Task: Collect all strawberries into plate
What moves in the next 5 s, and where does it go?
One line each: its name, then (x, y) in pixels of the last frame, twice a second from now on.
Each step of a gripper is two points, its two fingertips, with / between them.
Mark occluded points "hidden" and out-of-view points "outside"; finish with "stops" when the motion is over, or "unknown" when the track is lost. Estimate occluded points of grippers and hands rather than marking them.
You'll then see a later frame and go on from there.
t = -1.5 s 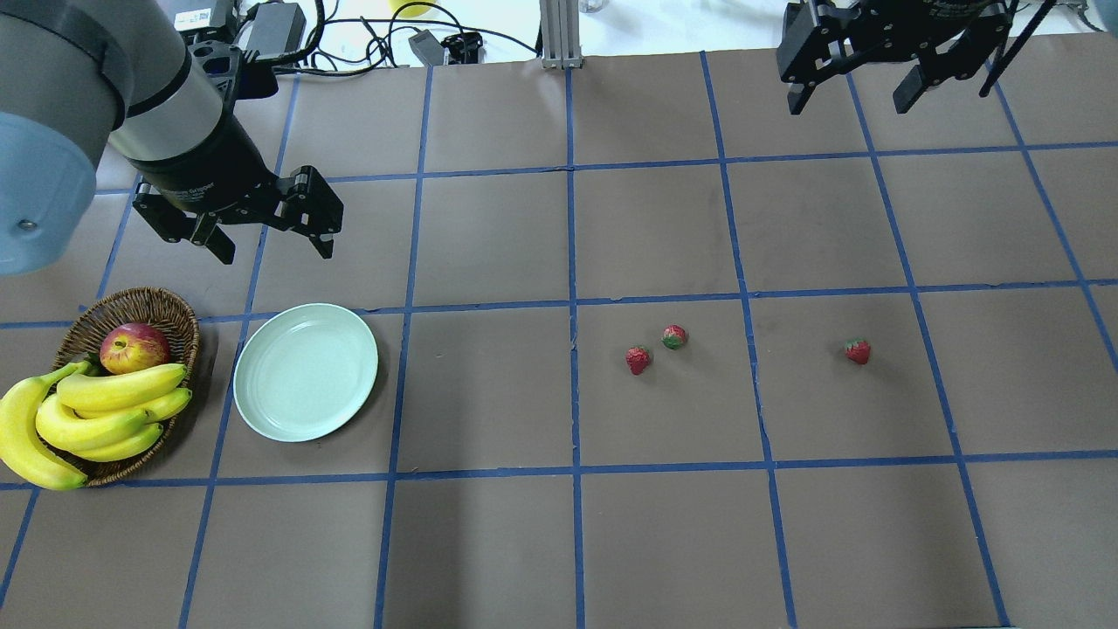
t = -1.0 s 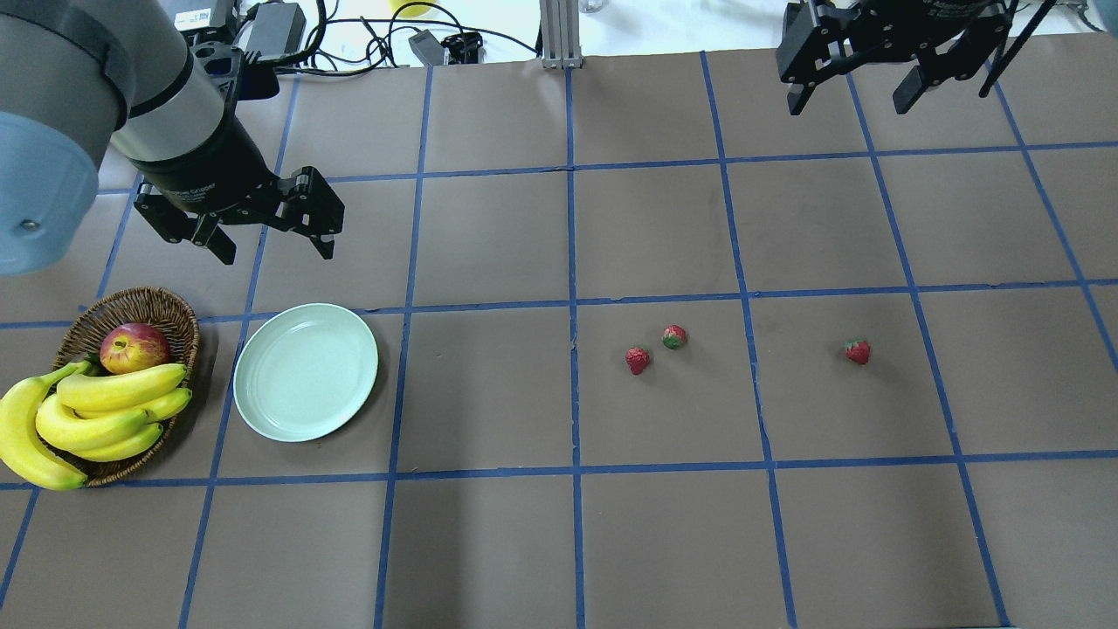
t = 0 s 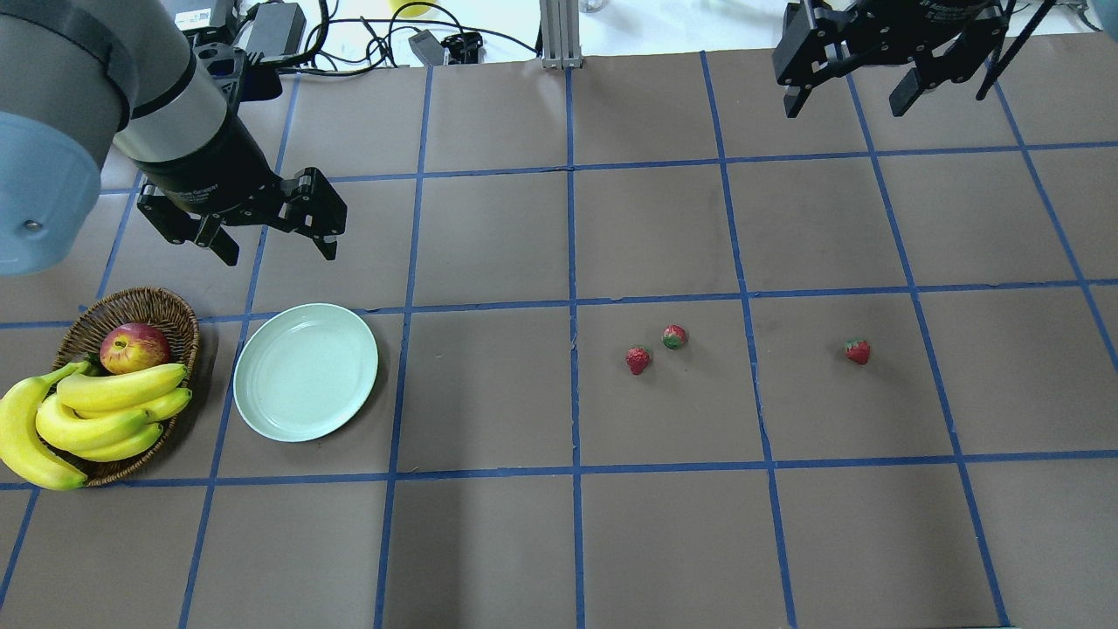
red strawberry: (638, 360) (638, 360) (638, 360) (638, 360) (638, 360) (638, 360) (638, 360) (638, 360) (625, 358) (580, 352) (522, 359)
robot's right gripper: (792, 108)/(891, 108) (790, 128)/(888, 128) (789, 152)/(887, 152) (694, 193)/(788, 203) (645, 219)/(724, 232) (625, 308)/(691, 323) (607, 344)/(668, 364) (607, 341)/(661, 366) (617, 354)/(652, 371) (603, 349)/(622, 359) (500, 351)/(520, 360)

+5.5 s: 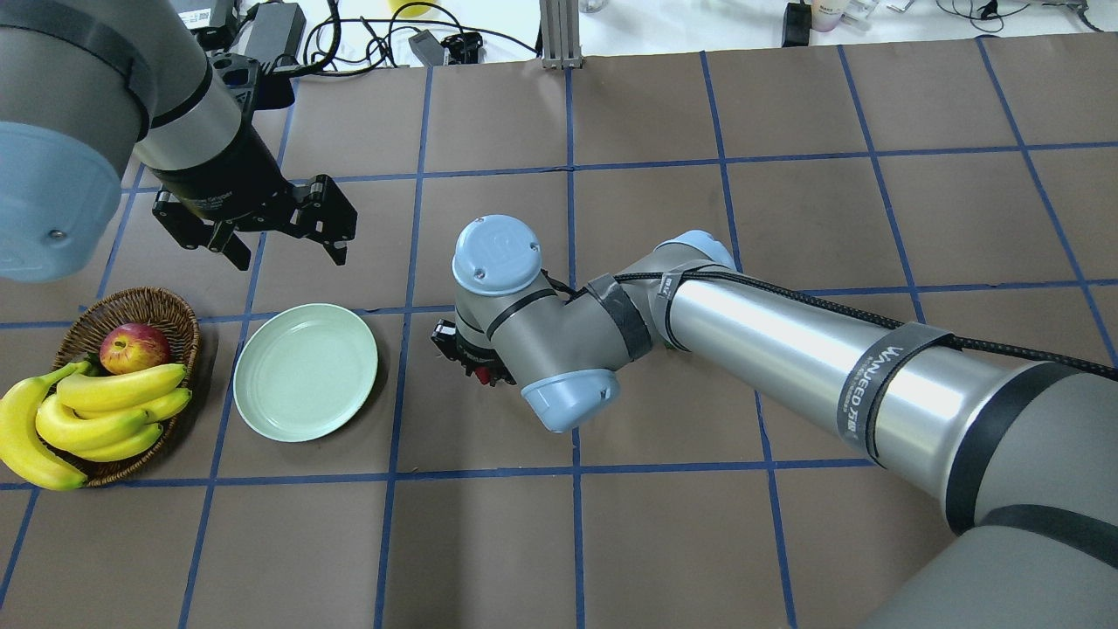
red strawberry with green top: hidden hidden hidden (674, 335) (674, 335) (674, 335) (666, 338) (648, 343) (583, 360) (520, 378) (517, 393)
robot's right gripper: (475, 367)/(495, 376) (465, 355)/(511, 374) (565, 300)/(627, 322) (685, 307)/(746, 332) (666, 297)/(715, 335) (655, 316)/(698, 350) (662, 330)/(685, 348) (646, 338)/(664, 349) (547, 365)/(567, 376) (511, 369)/(531, 377) (506, 371)/(535, 381)

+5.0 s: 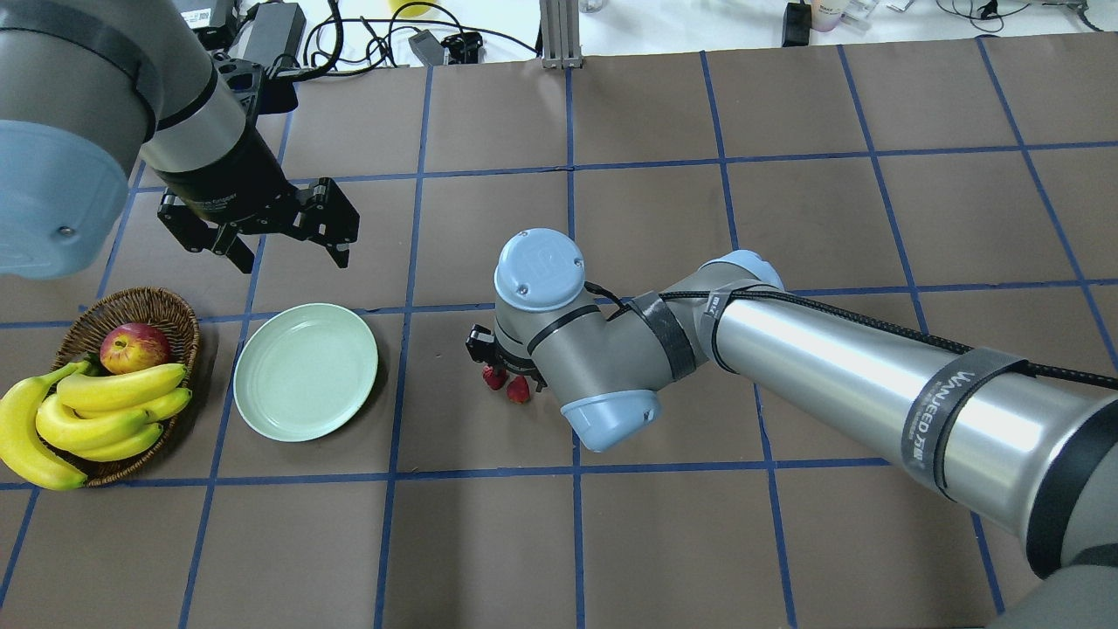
red strawberry with green top: (519, 390) (503, 431) (510, 441) stops
red strawberry: hidden hidden (856, 351) (856, 351) (856, 351) (856, 351) hidden hidden hidden hidden (626, 317)
robot's right gripper: (508, 371)/(533, 381) (499, 340)/(559, 364) (627, 309)/(691, 331) (779, 308)/(849, 317) (845, 341)/(904, 324) (859, 361)/(909, 342) (840, 366)/(889, 348) (845, 363)/(872, 354) (850, 352)/(868, 347) (765, 291)/(785, 288) (601, 323)/(621, 326)

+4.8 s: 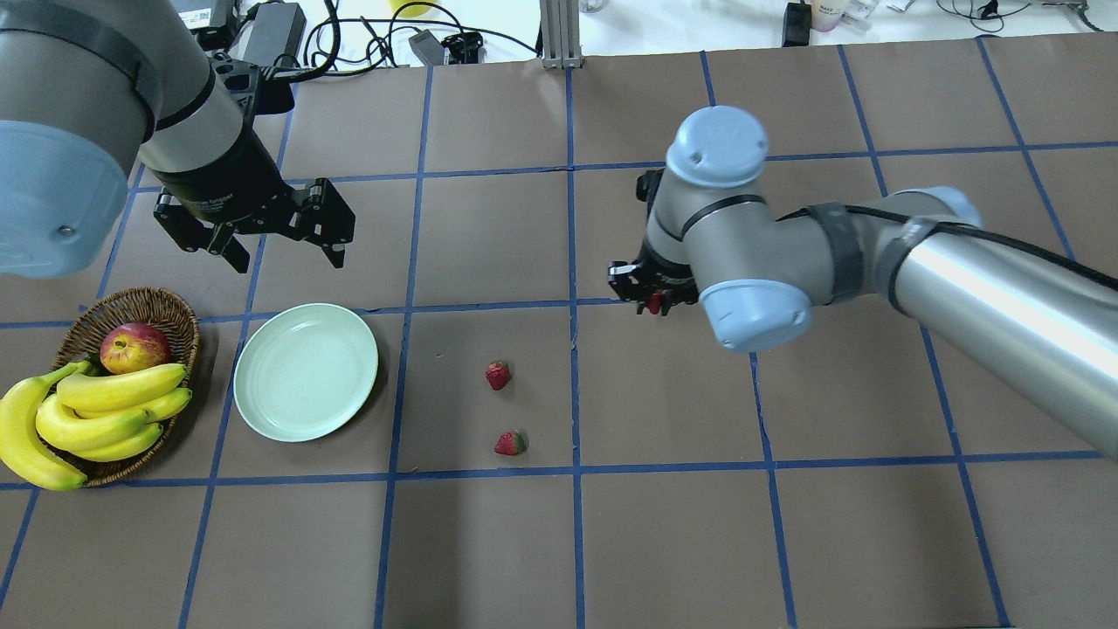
red strawberry: (657, 302) (566, 345) (536, 361) stops
robot's left gripper: (250, 266)/(338, 261) (252, 267)/(339, 261) (253, 267)/(340, 261) (254, 269)/(341, 263) (256, 274)/(342, 267) (276, 287)/(358, 279) (314, 305)/(389, 299) (389, 329)/(456, 324) (433, 349)/(495, 345) (454, 367)/(513, 364) (470, 379)/(506, 378)
robot's right gripper: (647, 305)/(668, 307) (552, 348)/(572, 353) (524, 360)/(544, 366) (508, 349)/(555, 365) (593, 289)/(661, 305) (797, 186)/(878, 195) (805, 120)/(900, 118) (785, 132)/(879, 125) (787, 148)/(882, 142) (794, 148)/(891, 141) (795, 141)/(895, 143)

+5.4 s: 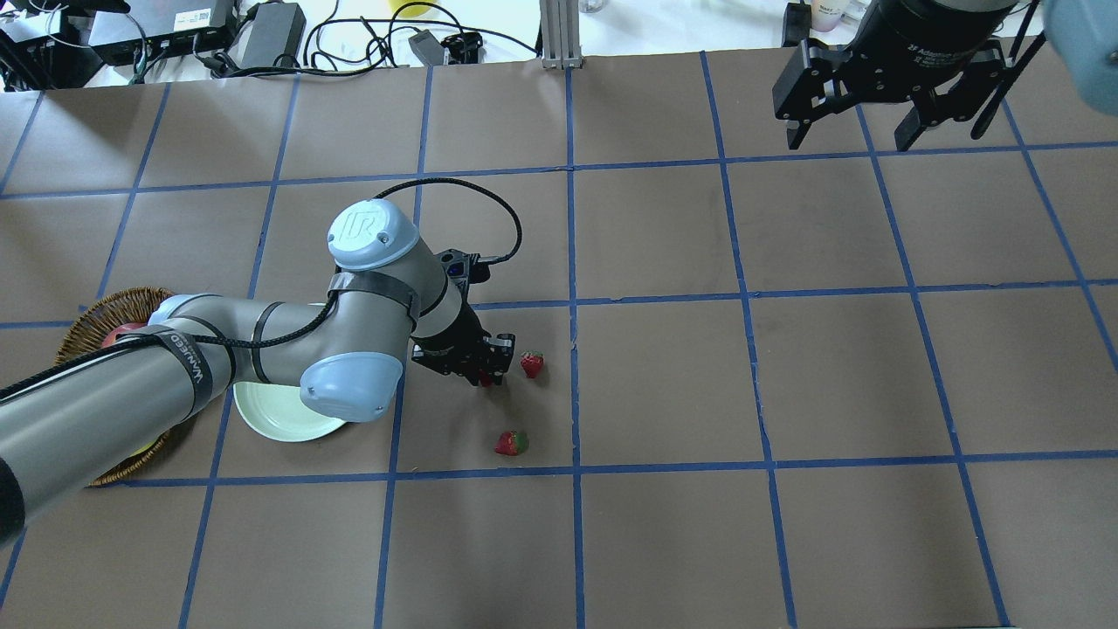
red strawberry: (489, 376) (411, 325) (339, 301) (289, 326) (282, 347) (293, 356) (304, 341) stops
robot's left gripper: (479, 379)/(498, 378) (433, 331)/(454, 328) (321, 301)/(343, 299) (281, 333)/(302, 331) (276, 350)/(297, 348) (255, 333)/(312, 328) (326, 296)/(390, 286) (434, 307)/(497, 295) (488, 334)/(550, 321) (511, 355)/(570, 343) (516, 369)/(566, 359)

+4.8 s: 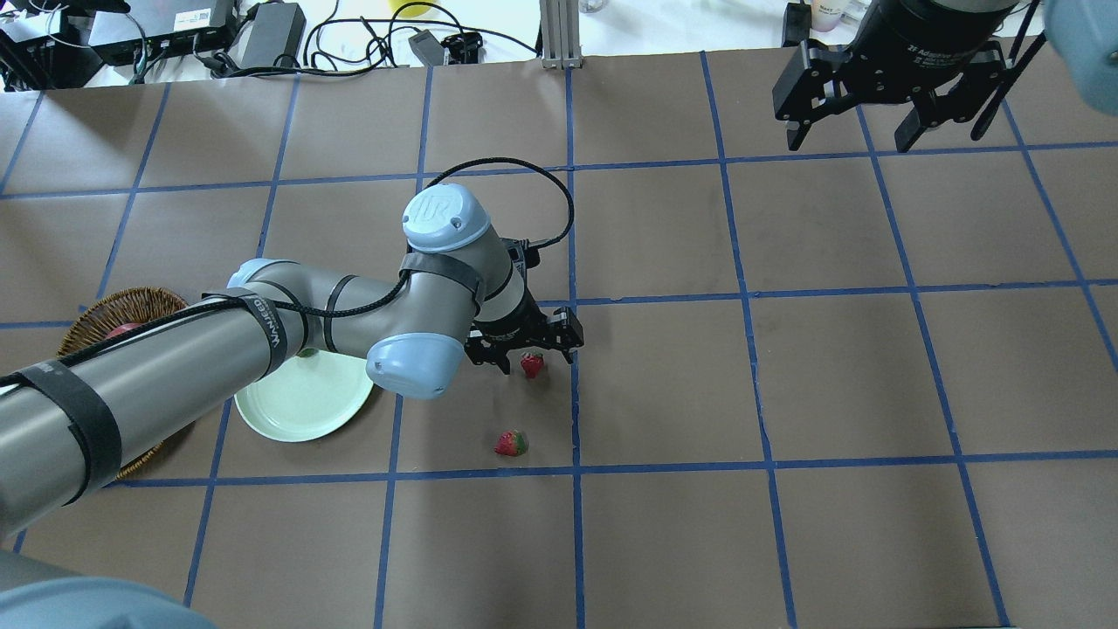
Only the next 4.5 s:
red strawberry: (531, 363) (531, 355) (485, 309) (351, 304) (298, 352) (333, 394) (324, 409) stops
robot's left gripper: (510, 368)/(569, 357) (531, 362)/(553, 357) (480, 311)/(501, 306) (340, 307)/(362, 304) (289, 350)/(311, 347) (288, 348)/(334, 341) (347, 339)/(411, 326) (441, 372)/(506, 354) (475, 422)/(539, 404) (482, 441)/(537, 426)

